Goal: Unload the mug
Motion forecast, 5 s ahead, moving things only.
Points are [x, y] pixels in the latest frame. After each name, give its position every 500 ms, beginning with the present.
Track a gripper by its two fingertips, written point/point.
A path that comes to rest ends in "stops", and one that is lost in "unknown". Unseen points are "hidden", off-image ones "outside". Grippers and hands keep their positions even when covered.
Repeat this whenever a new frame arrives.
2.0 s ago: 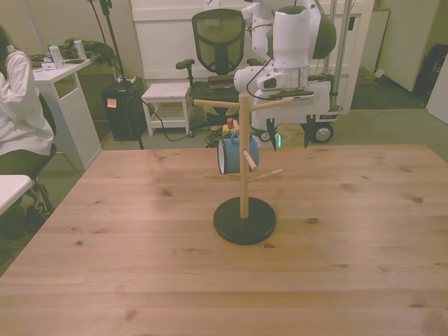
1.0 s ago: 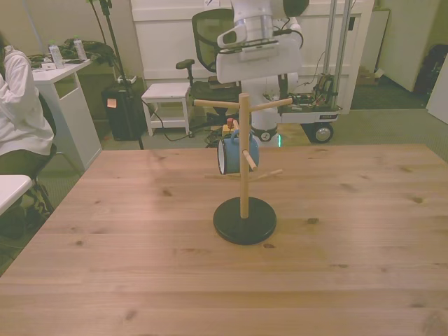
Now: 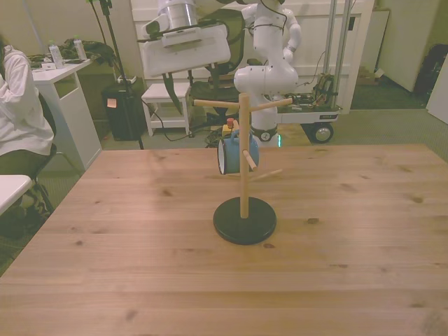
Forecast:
gripper: [185, 113]/[217, 106] [176, 138]/[208, 127] [179, 146]/[208, 128] [197, 152]/[223, 131] [201, 154]/[225, 132] [215, 159]/[235, 135] [227, 162]/[244, 137] [232, 158]/[246, 136] [233, 150]/[239, 139] [231, 143]/[232, 142] [231, 142]/[231, 142]

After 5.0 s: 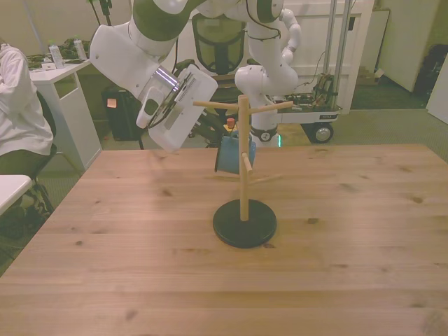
blue enamel mug: [236, 153] [234, 149] [234, 143] [240, 136] [245, 131] [257, 125] [270, 126] [287, 130] [302, 143] [320, 170] [324, 179]
wooden mug tree with black base: [244, 172] [244, 172] [244, 172] [247, 169] [249, 167] [254, 164] stops
gripper: [231, 142]/[231, 142] [229, 134]/[229, 134] [231, 127]/[231, 126] [238, 119]/[238, 119] [243, 112]/[243, 111] [253, 106]/[253, 106] [264, 109]/[264, 109] [288, 110]/[288, 110] [309, 121]/[309, 121] [326, 155]/[326, 155] [337, 166]/[337, 166]

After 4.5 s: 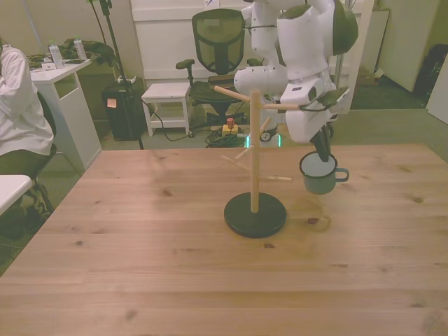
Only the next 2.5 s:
blue enamel mug: [321, 173] [324, 179] [326, 186] [328, 191] stops
gripper: [327, 159]/[327, 158] [337, 166]/[337, 166] [336, 176]/[336, 176] [334, 178]/[335, 178] [331, 179]/[335, 175] [349, 156]/[358, 148]

